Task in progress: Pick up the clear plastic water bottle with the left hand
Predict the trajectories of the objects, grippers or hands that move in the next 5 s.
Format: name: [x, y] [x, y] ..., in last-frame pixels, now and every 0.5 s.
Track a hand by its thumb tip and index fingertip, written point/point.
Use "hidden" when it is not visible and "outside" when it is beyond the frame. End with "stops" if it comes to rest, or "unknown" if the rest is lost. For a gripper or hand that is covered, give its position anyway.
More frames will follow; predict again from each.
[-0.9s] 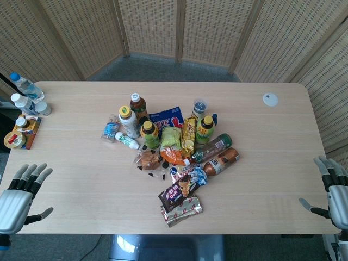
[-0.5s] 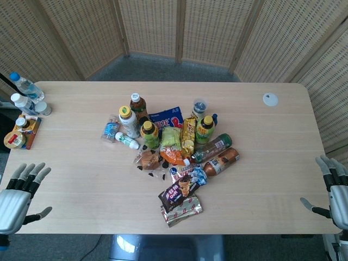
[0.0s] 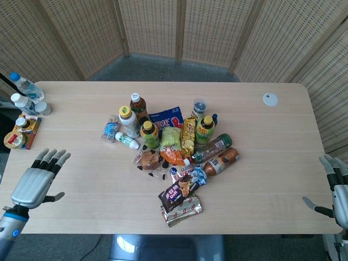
small clear plastic bottle with blue label: [111, 129] [111, 129] [111, 129] [111, 129] [111, 129] [108, 136] [107, 142] [108, 143] [107, 143] [89, 156] [74, 166]
left robot hand: [64, 193]/[70, 154] [80, 170]/[95, 135] [85, 162]/[97, 129] [95, 157]/[103, 128] [99, 158]/[107, 128] [90, 166]/[102, 134] [88, 166]/[101, 134] [107, 152]/[115, 129] [105, 153]/[114, 134] [90, 164]/[97, 148] [79, 170]/[94, 144]
right robot hand: [303, 197]/[320, 157] [303, 197]/[321, 157] [304, 196]/[322, 156] [307, 195]/[325, 155] [308, 195]/[326, 155] [308, 196]/[327, 156] [308, 196]/[327, 156] [309, 195]/[328, 155] stops

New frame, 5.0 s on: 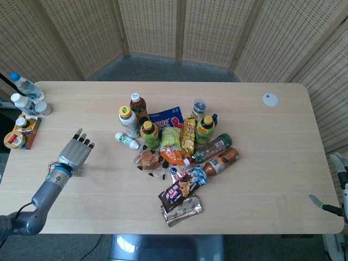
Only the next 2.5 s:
small clear plastic bottle with blue label: [74, 166] [71, 166] [70, 167] [69, 167] [67, 165] [66, 164]
left robot hand: [79, 170]/[94, 144] [76, 167]/[82, 150] [63, 170]/[71, 155] [71, 172]/[75, 160] [71, 169]/[75, 155] [71, 167]/[75, 153]

